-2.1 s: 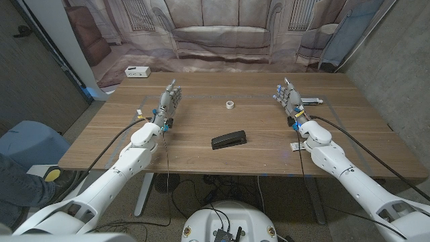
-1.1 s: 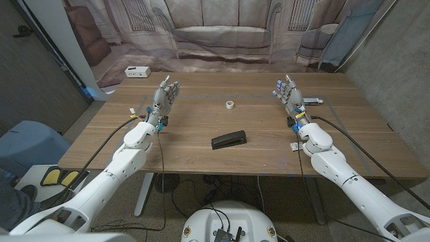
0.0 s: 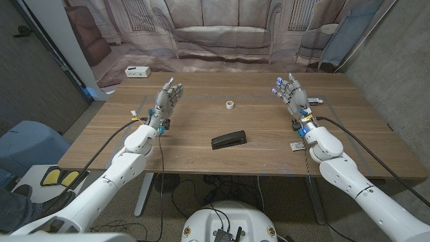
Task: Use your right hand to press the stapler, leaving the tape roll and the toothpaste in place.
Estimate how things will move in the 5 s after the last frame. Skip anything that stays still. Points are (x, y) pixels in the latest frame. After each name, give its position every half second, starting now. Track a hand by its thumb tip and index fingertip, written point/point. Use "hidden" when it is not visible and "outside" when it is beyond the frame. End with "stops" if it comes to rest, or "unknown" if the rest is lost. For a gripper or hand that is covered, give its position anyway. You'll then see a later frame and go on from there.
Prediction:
left robot hand: (173, 78)/(181, 85) (168, 77)/(178, 84) (166, 78)/(176, 84) (165, 78)/(175, 84) (165, 77)/(174, 83) (165, 77)/(174, 82) (165, 77)/(174, 83) (164, 78)/(174, 83) (164, 79)/(174, 84) stops
right robot hand: (291, 73)/(279, 79) (290, 74)/(277, 78) (286, 77)/(274, 79) (280, 81)/(269, 82) (275, 86)/(264, 85) (268, 89)/(259, 86) (257, 97)/(251, 90) (250, 106)/(248, 94) (243, 116)/(245, 97) (235, 125)/(237, 102) (230, 131)/(229, 106)

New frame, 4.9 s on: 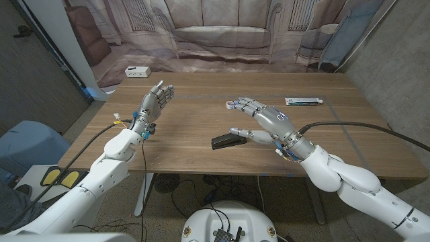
right robot hand: (230, 130)/(230, 104) (228, 134)/(227, 111) (227, 138)/(226, 116) (227, 140)/(225, 119) (226, 142)/(223, 121) (225, 141)/(222, 121) (225, 142)/(222, 122) (225, 143)/(222, 124) (227, 144)/(222, 127) (227, 146)/(223, 130) (229, 147)/(225, 132)

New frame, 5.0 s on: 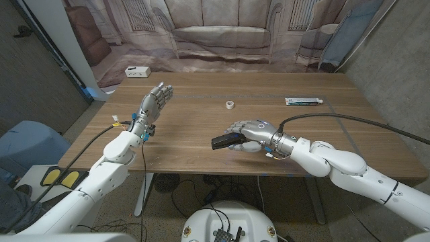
robot's right hand: (225, 138) (226, 139) (227, 140) (227, 141) (228, 144) (229, 145) (229, 147) (229, 148) stops

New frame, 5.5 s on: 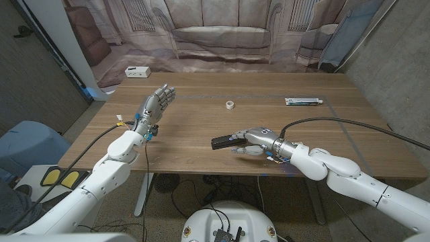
left robot hand: (167, 85)/(173, 88) (167, 84)/(174, 88) (167, 84)/(174, 88) (167, 85)/(174, 88) (167, 84)/(175, 88) (168, 83)/(175, 87) (167, 83)/(174, 87) (166, 82)/(173, 85) (165, 80)/(173, 83) (165, 77)/(173, 80) (166, 76)/(174, 79)
right robot hand: (232, 151)/(230, 138) (232, 151)/(231, 139) (233, 151)/(231, 139) (233, 152)/(231, 139) (232, 151)/(231, 138) (231, 149)/(228, 136) (230, 147)/(227, 134) (228, 145)/(226, 131) (229, 141)/(226, 127) (230, 136)/(228, 121) (231, 128)/(230, 113)

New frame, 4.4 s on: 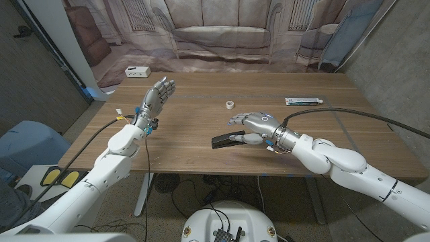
left robot hand: (165, 77)/(173, 81) (166, 76)/(174, 79) (167, 75)/(174, 78) (168, 73)/(176, 77) (171, 72)/(178, 76) (172, 71)/(178, 75) (172, 70)/(179, 74) (171, 70)/(178, 74) stops
right robot hand: (230, 137)/(228, 123) (231, 129)/(229, 115) (232, 121)/(231, 107) (234, 113)/(234, 99) (238, 106)/(239, 92) (244, 99)/(245, 86) (250, 92)/(251, 81) (257, 85)/(257, 77) (264, 79)/(263, 75) (272, 76)/(268, 75) (278, 75)/(272, 77)

